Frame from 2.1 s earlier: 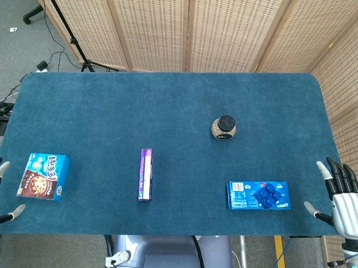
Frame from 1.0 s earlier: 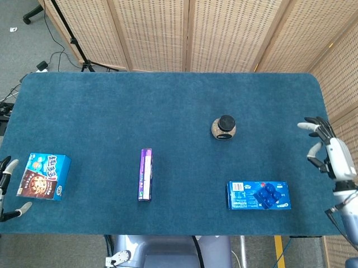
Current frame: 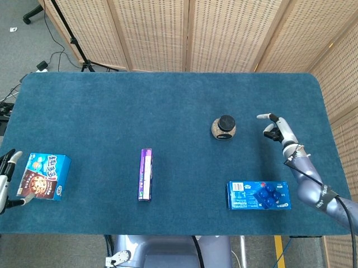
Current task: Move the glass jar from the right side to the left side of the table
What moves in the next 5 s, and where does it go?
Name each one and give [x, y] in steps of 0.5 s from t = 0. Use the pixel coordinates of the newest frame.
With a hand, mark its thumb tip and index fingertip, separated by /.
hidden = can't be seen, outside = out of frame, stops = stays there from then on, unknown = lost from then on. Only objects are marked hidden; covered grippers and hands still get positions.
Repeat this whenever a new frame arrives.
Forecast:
glass jar with black lid: [224, 128] [224, 128] [217, 130] [194, 137] [181, 143] [181, 143] [181, 143] [181, 143] [180, 143] [176, 141] [174, 138]
right robot hand: [272, 125]/[257, 117] [259, 130]/[248, 120] [238, 134]/[228, 124] [213, 137]/[203, 127] [195, 137]/[185, 127] [196, 153]/[198, 113] [216, 160]/[207, 123] [199, 157]/[193, 122] [190, 152]/[187, 117] [183, 148]/[182, 112] [181, 146]/[179, 110]

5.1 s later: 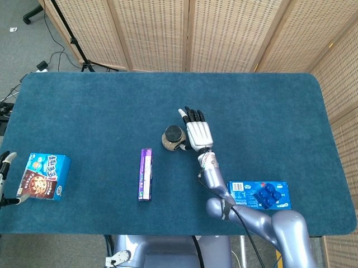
glass jar with black lid: [173, 138] [169, 132] [168, 131] [168, 131] [168, 131] [168, 131] [168, 131] [168, 131] [168, 131] [167, 131] hidden
left robot hand: [29, 194]/[16, 153] [27, 193]/[14, 152] [33, 193]/[22, 152] [39, 191]/[30, 149] [59, 174]/[64, 132] [116, 162]/[148, 133] [168, 152]/[196, 133] [193, 150]/[216, 136] [188, 148]/[209, 137] [175, 144]/[191, 133] [158, 142]/[175, 131]
right robot hand: [180, 145]/[179, 109] [177, 138]/[178, 102] [187, 130]/[186, 93] [232, 123]/[230, 82] [293, 164]/[303, 122] [329, 171]/[328, 142] [340, 171]/[334, 141] [321, 173]/[322, 143] [309, 183]/[324, 143] stops

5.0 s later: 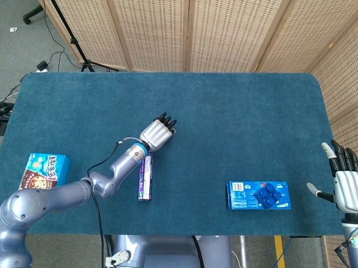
glass jar with black lid: hidden hidden [119, 127] [114, 128] [108, 129] [113, 128] [121, 127] [122, 126] [118, 130] [108, 134] [102, 137]
left robot hand: [158, 142]/[175, 131] [141, 139]/[157, 128] [124, 137]/[137, 127] [112, 138]/[121, 129] [114, 142]/[129, 131] [122, 133]/[137, 120] [130, 121]/[144, 106] [132, 126]/[144, 114] [128, 132]/[139, 121] [122, 138]/[134, 128] [114, 139]/[128, 128]
right robot hand: [308, 184]/[323, 143] [306, 183]/[321, 143] [303, 184]/[317, 144] [300, 185]/[314, 145] stops

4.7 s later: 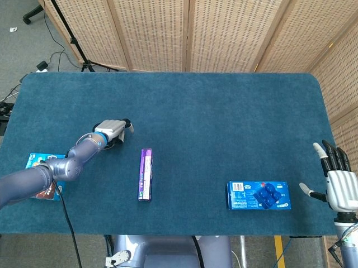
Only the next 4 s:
glass jar with black lid: [104, 136] [101, 138] [97, 140] [98, 147] [102, 159] [105, 169] [106, 172] stops
left robot hand: [120, 141]/[133, 132] [110, 138]/[125, 126] [100, 139]/[112, 129] [100, 147]/[112, 138] [103, 160]/[116, 151] [106, 172]/[119, 163] [100, 166]/[119, 153] [85, 144]/[91, 109] [37, 186]/[23, 143]
right robot hand: [300, 184]/[314, 143] [299, 185]/[313, 144] [299, 185]/[313, 145] [299, 185]/[313, 145] [299, 185]/[314, 145] [300, 186]/[315, 145] [300, 186]/[315, 145] [298, 188]/[313, 147] [298, 192]/[309, 151]

